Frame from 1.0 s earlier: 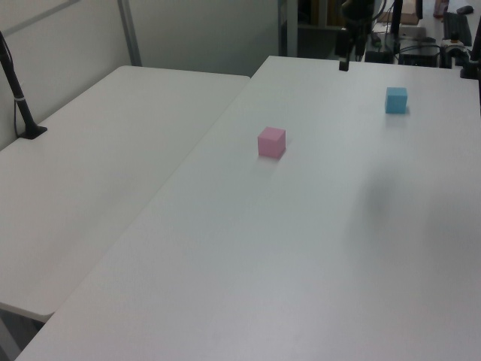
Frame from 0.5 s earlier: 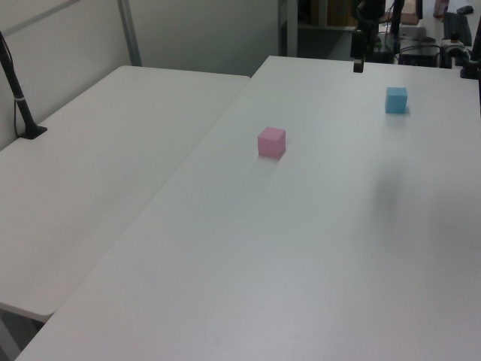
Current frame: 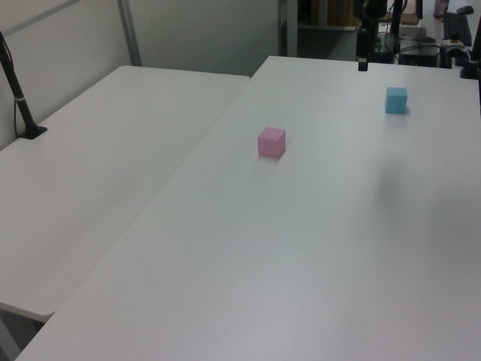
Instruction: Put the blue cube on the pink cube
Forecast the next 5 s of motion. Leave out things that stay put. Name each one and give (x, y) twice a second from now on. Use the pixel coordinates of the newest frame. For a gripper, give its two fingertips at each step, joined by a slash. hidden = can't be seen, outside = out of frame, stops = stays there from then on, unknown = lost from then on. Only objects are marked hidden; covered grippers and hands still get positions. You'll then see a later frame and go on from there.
blue cube: (396, 100) (396, 100) (396, 100) (396, 100) (390, 94) (359, 73) (309, 95) (279, 113) (274, 120) (273, 123) (271, 123)
gripper: (368, 55)/(361, 70) (388, 59)/(386, 73) (388, 80)/(386, 96) (393, 86)/(393, 102) (393, 89)/(393, 99) (356, 58)/(353, 65) (307, 83)/(302, 91) (280, 103)/(273, 112) (277, 109)/(271, 119) (278, 109)/(269, 123) (279, 102)/(268, 119)

